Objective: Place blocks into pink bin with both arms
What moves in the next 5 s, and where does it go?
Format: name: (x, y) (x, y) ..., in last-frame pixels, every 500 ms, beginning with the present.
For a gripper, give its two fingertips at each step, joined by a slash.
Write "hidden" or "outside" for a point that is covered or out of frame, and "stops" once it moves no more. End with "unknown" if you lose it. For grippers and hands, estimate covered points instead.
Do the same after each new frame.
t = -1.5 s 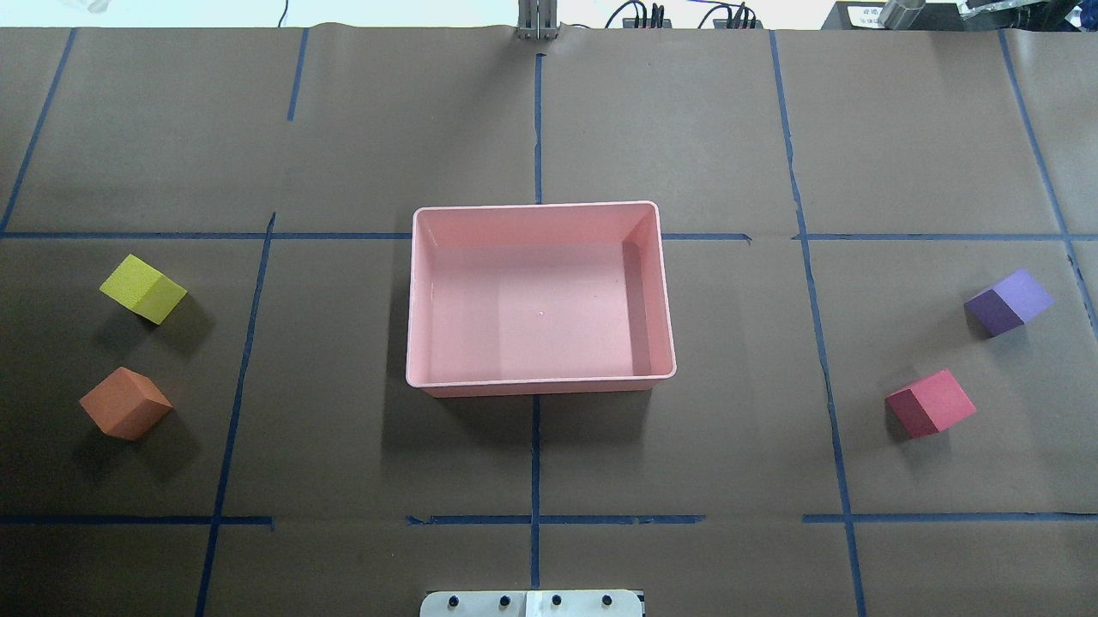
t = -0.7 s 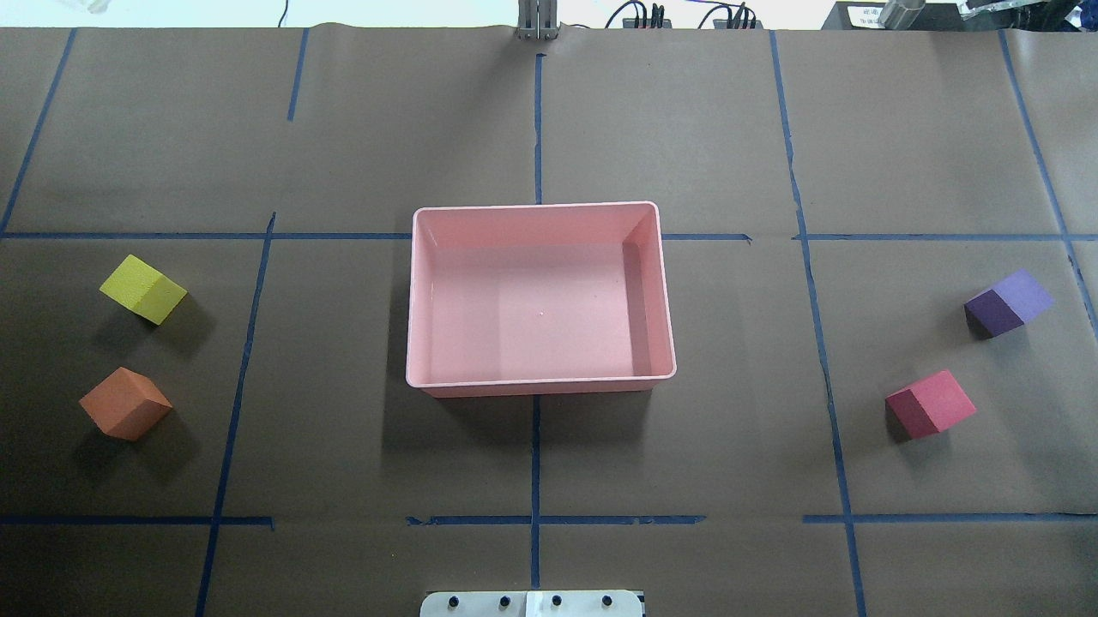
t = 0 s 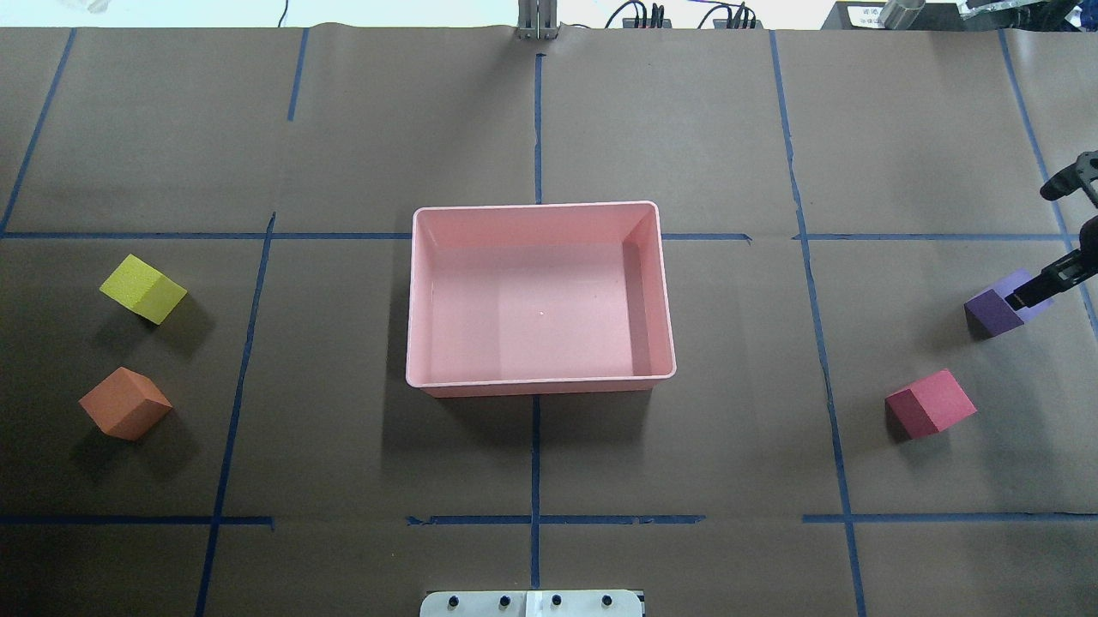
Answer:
purple block: (1009, 303) (987, 285) (965, 267) (854, 256) (700, 249) (594, 284) (549, 273) (523, 279) stops
robot's left gripper: outside outside outside outside outside outside outside outside/(45, 255) (89, 260)/(140, 282) (109, 277)/(158, 300) (130, 279)/(168, 297)
robot's right gripper: (999, 314)/(1045, 287) (981, 328)/(1025, 302) (952, 296)/(983, 279) (853, 253)/(891, 247) (675, 250)/(721, 253) (554, 287)/(610, 296) (546, 284)/(620, 293) (638, 233)/(713, 233) (720, 209)/(794, 204) (732, 209)/(806, 204) (742, 208)/(815, 201)

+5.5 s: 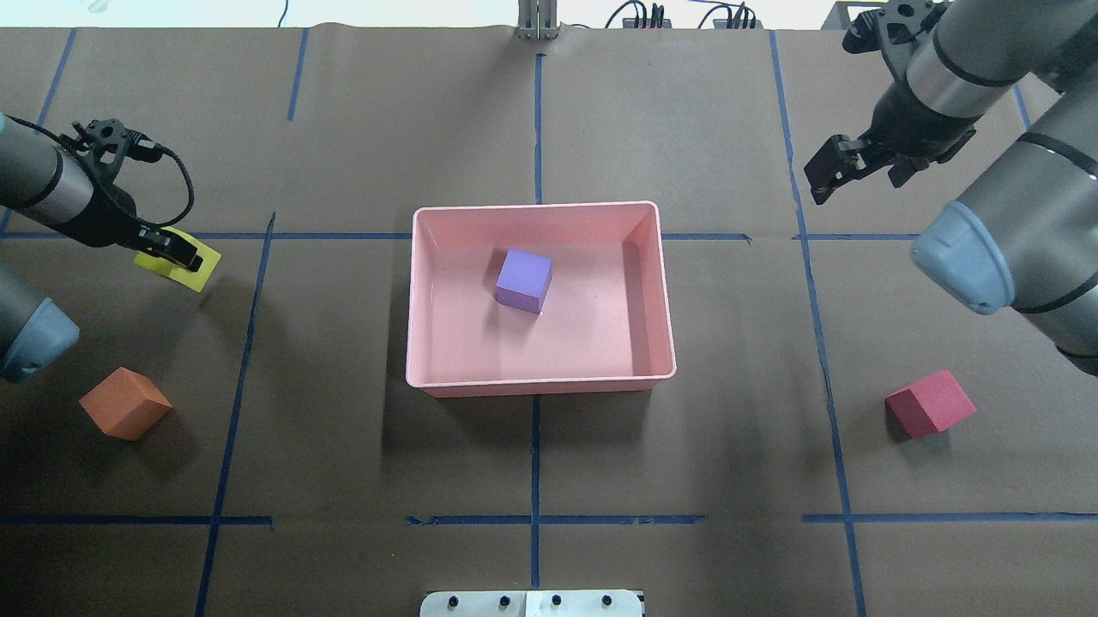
yellow block: (178, 259) (238, 211) (422, 243) (450, 284) (477, 324) stops
red block: (930, 405) (930, 405) (930, 405) (930, 405) (930, 405) (926, 403) (922, 401) (918, 399) (822, 346) (718, 312) (640, 308)
robot's left gripper: (165, 255)/(197, 265) (250, 195)/(286, 196) (396, 240)/(437, 235) (456, 307)/(514, 302) (451, 310)/(524, 306) (450, 311)/(523, 306) (448, 311)/(521, 307) (424, 314)/(497, 316) (333, 292)/(400, 315) (225, 296)/(280, 339) (147, 321)/(191, 373)
robot's right gripper: (817, 200)/(888, 184) (961, 245)/(1028, 218) (1031, 313)/(1093, 283) (1020, 362)/(1079, 333) (945, 388)/(1003, 365) (914, 401)/(970, 380) (905, 419)/(960, 398) (893, 413)/(930, 399) (800, 355)/(843, 350) (683, 312)/(733, 315) (578, 309)/(636, 320)

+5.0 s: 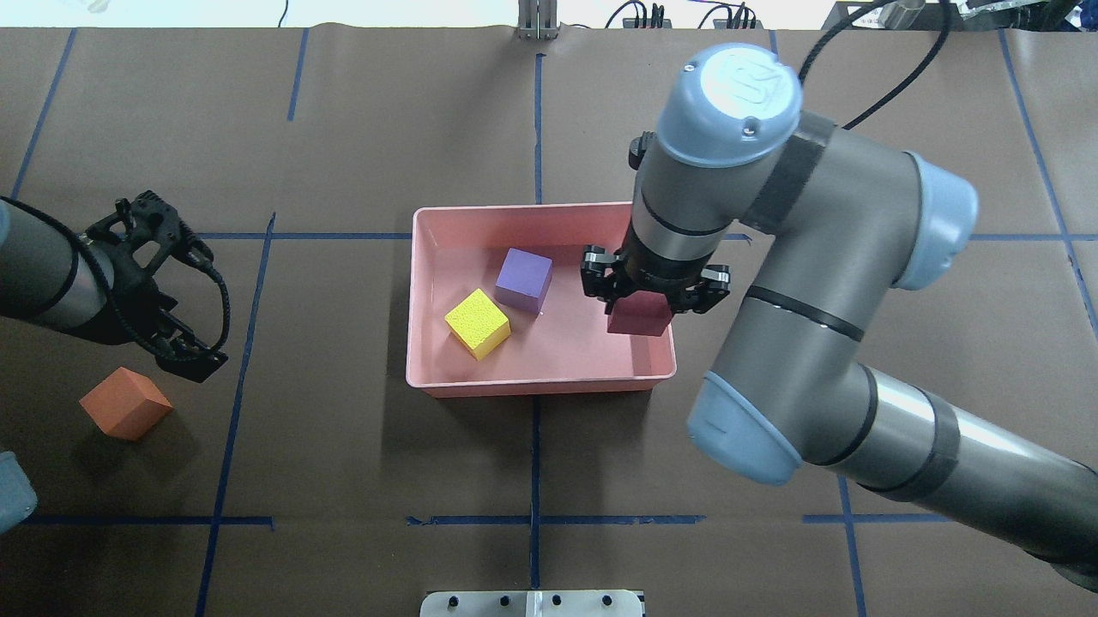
red block: (640, 308) (601, 337) (588, 346) stops
orange block: (125, 403) (125, 403) (128, 403) (130, 403) (130, 402) (137, 394) (196, 356) (327, 271) (460, 246) (595, 250) (575, 293)
robot's left gripper: (147, 321)/(191, 373) (109, 351)/(158, 392) (100, 368)/(147, 403) (97, 379)/(143, 413) (100, 386)/(142, 416) (118, 394)/(146, 414) (166, 351)/(195, 366) (297, 259)/(338, 265) (484, 233)/(530, 231) (576, 248)/(626, 243) (557, 250)/(630, 246)
robot's right gripper: (578, 309)/(636, 320) (560, 305)/(636, 316) (613, 295)/(690, 300) (635, 300)/(711, 305) (662, 291)/(739, 293) (749, 241)/(825, 233) (951, 205)/(1021, 181) outside outside outside outside

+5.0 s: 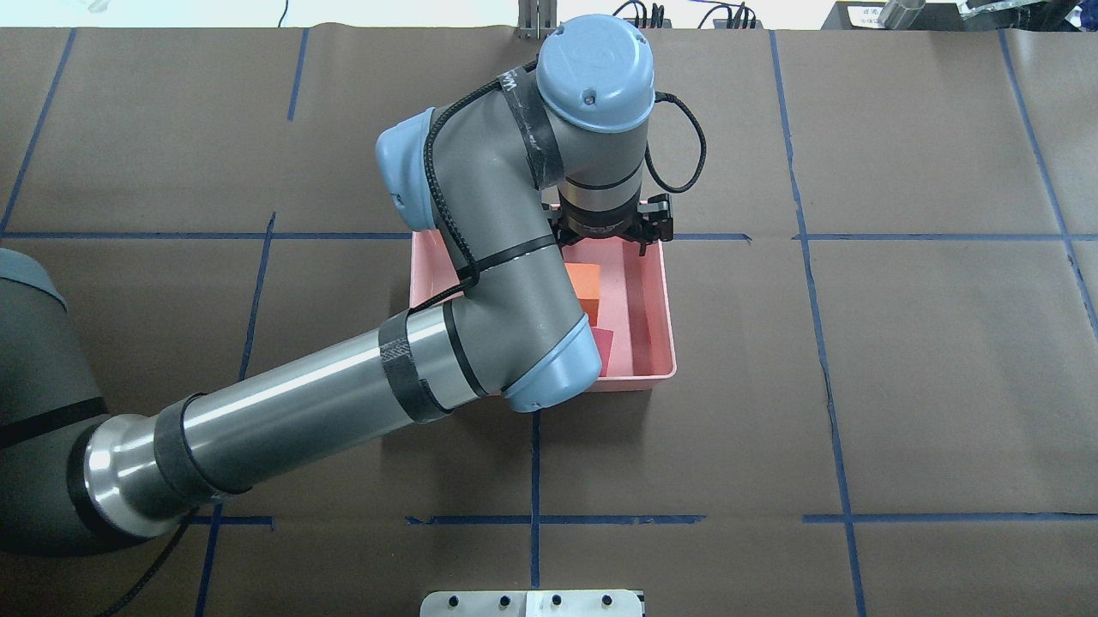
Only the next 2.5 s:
robot's left gripper: (557, 250)/(630, 246) (392, 220)/(461, 231) (114, 131)/(175, 160) outside outside outside

